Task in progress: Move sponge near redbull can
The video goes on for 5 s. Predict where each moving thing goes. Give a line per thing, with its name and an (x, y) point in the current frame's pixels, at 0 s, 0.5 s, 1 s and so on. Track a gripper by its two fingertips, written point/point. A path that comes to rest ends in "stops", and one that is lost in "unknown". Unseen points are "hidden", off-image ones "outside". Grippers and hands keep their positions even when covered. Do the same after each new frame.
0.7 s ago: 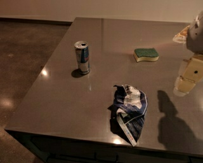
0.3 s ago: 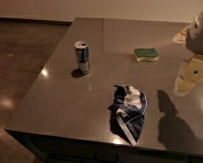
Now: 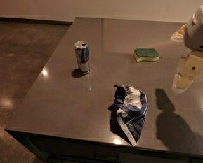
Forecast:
green and yellow sponge: (146, 55) (146, 55) (146, 55) (146, 55) (146, 55) (146, 56) (143, 53) (139, 50) (132, 50) (124, 54) (116, 59)
robot gripper: (177, 91)/(172, 39) (167, 80)/(162, 36) (158, 73)/(155, 36) (151, 68)/(149, 38) (147, 67)/(146, 40) (145, 66)/(144, 46) (141, 62)/(141, 46) (137, 57)/(136, 43) (130, 57)/(129, 43) (123, 61)/(121, 47) (116, 66)/(113, 52)

